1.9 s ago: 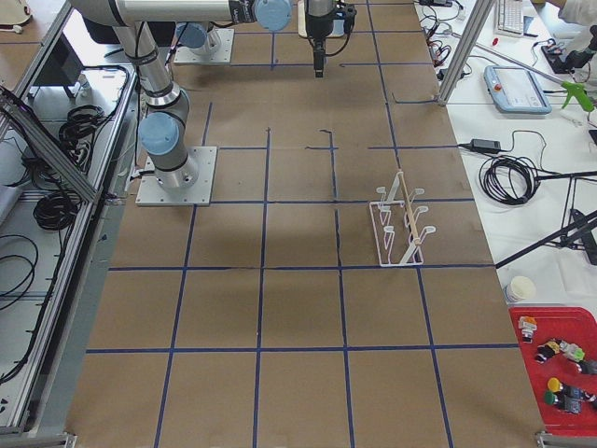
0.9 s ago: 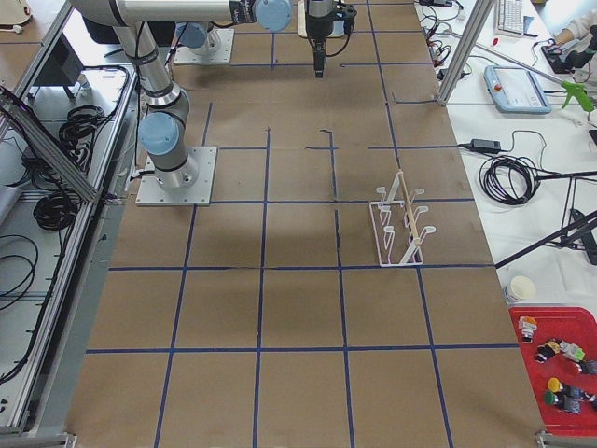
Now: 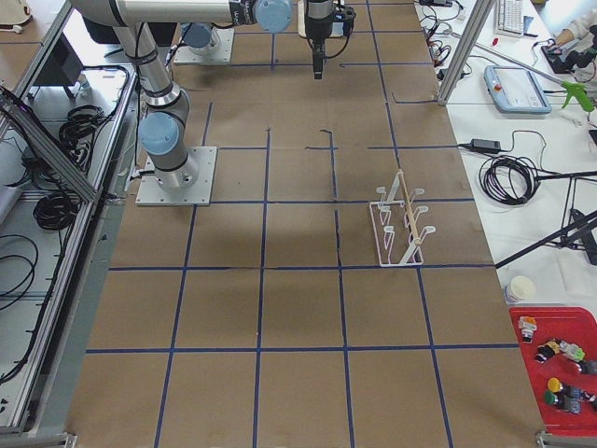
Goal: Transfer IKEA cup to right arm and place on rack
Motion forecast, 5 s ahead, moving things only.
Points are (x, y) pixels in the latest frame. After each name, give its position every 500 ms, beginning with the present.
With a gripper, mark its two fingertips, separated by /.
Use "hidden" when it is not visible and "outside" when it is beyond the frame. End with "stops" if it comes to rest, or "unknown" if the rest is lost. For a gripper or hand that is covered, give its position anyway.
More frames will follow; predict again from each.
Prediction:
robot's left gripper: outside outside outside outside outside outside/(343, 8) (341, 9)/(343, 19) (338, 19)/(339, 30) (336, 21)/(337, 32) (337, 22)/(337, 30) (338, 25)/(338, 27)

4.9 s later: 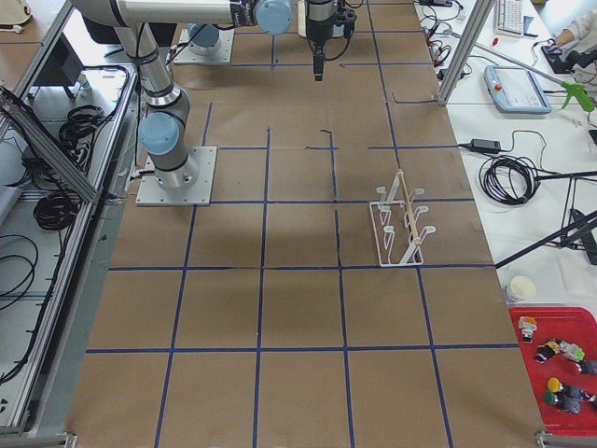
light blue cup: (338, 27) hidden hidden hidden hidden (367, 1) (373, 3) (379, 5) (382, 8) (375, 10) (364, 13)
robot's left gripper: (338, 24)/(338, 28) (340, 22)/(340, 22) (344, 5)/(344, 6) outside outside outside outside outside (373, 6)/(373, 7) (367, 10)/(366, 10) (354, 17)/(354, 17)
robot's right gripper: (320, 61)/(319, 80) (320, 61)/(318, 80) (320, 61)/(319, 80) (320, 61)/(319, 80) (320, 61)/(319, 80) (320, 61)/(319, 81) (320, 61)/(319, 81) (321, 61)/(319, 80) (321, 62)/(320, 81) (334, 67)/(335, 87) (352, 70)/(355, 92)

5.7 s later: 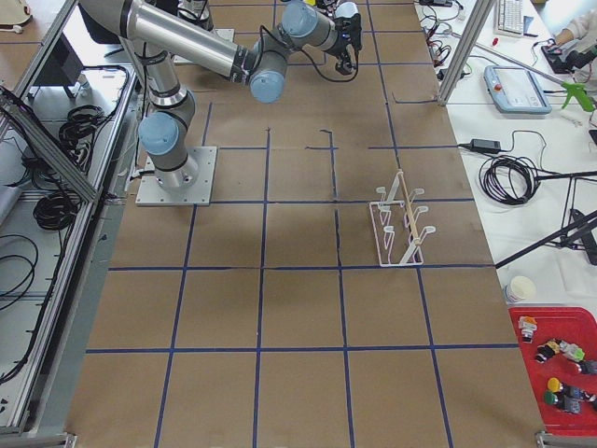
robot's right gripper: (355, 40)/(355, 68) (354, 33)/(347, 62) (350, 28)/(339, 55) (352, 28)/(341, 54) (352, 27)/(341, 52) (352, 23)/(341, 49) (357, 21)/(345, 45) (359, 17)/(348, 41) stops

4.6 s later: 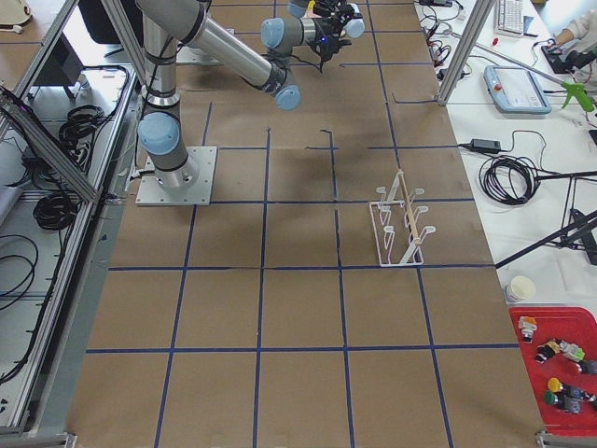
light blue cup: (353, 21) (353, 21) (353, 21) (353, 21) (353, 21) (353, 22) (354, 23) (356, 26) (358, 30) (361, 36) (370, 54)
robot's left gripper: (341, 23)/(340, 23) (341, 22)/(340, 22) (341, 22)/(340, 22) (341, 21)/(340, 22) (341, 21)/(340, 21) (342, 20)/(339, 21) (344, 19)/(336, 21) (350, 12)/(327, 16) (353, 6)/(330, 10) outside/(341, 1) outside
robot's right gripper: (361, 19)/(351, 42) (361, 14)/(352, 37) (363, 12)/(353, 36) (364, 15)/(354, 37) (364, 16)/(355, 37) (364, 17)/(356, 35) (364, 18)/(357, 34) (364, 17)/(357, 34) (364, 18)/(357, 34) (370, 26)/(363, 44) (379, 37)/(377, 58)

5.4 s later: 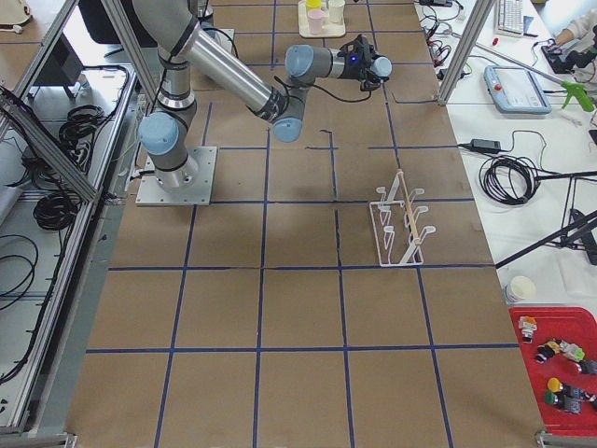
light blue cup: (379, 70) (391, 111) (402, 133) (414, 151) (426, 163) (430, 170) (428, 175) (426, 180) (423, 187) (419, 195) (416, 199)
robot's left gripper: (362, 2)/(358, 4) outside/(349, 3) outside outside outside outside outside stops
robot's right gripper: (385, 61)/(388, 80) (400, 100)/(403, 117) (412, 115)/(415, 131) (423, 135)/(427, 152) (437, 149)/(442, 166) (441, 157)/(446, 174) (438, 163)/(443, 180) (434, 166)/(438, 183) (433, 170)/(437, 187) stops

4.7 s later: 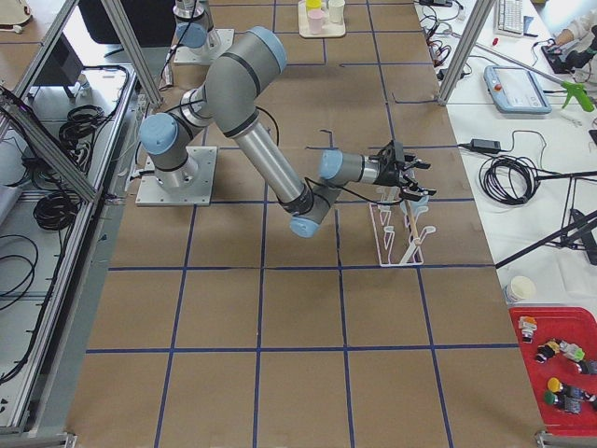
robot's left gripper: outside outside outside outside outside outside outside (321, 4)/(324, 13) (320, 17)/(322, 27) (320, 20)/(321, 30) (320, 22)/(322, 29)
robot's right gripper: (430, 167)/(435, 192) (436, 162)/(441, 187) (441, 143)/(447, 169) (434, 120)/(441, 145) (416, 105)/(425, 127) (384, 98)/(392, 119) (367, 60)/(378, 80) (377, 28)/(389, 46) (373, 14)/(382, 38) (370, 6)/(377, 33) (372, 6)/(374, 35)

